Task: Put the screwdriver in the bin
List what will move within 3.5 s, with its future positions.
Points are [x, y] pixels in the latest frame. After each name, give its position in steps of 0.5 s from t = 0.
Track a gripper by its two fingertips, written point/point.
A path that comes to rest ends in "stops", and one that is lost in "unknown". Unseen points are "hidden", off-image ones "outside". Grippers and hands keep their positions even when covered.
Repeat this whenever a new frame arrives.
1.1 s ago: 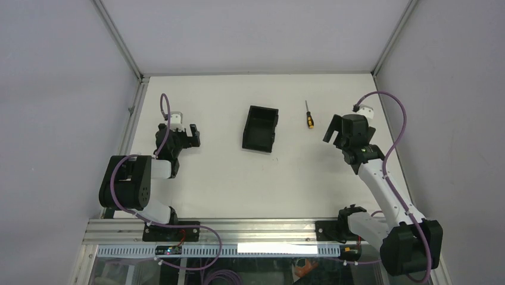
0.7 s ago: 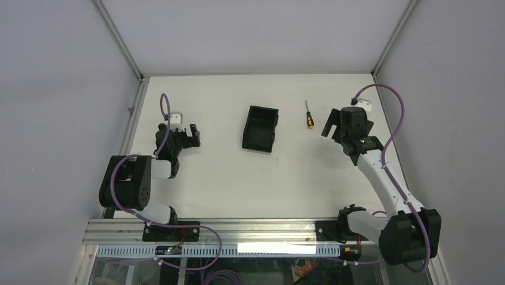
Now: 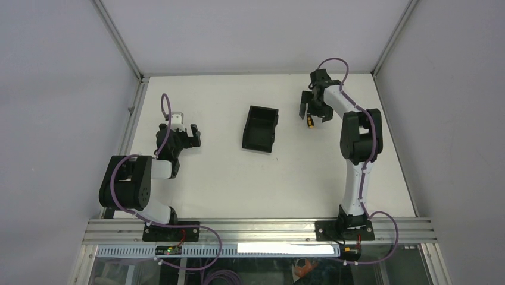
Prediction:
black and yellow screwdriver: [309, 116] [311, 107] [297, 103] [261, 118] [261, 131] stops
right gripper: [301, 119]/[324, 121] [308, 115]/[317, 116] [294, 113]/[302, 114] [259, 128]/[267, 129] [259, 140]/[268, 140] [252, 132]/[273, 132] [295, 111]/[325, 116] [328, 113]/[358, 123]

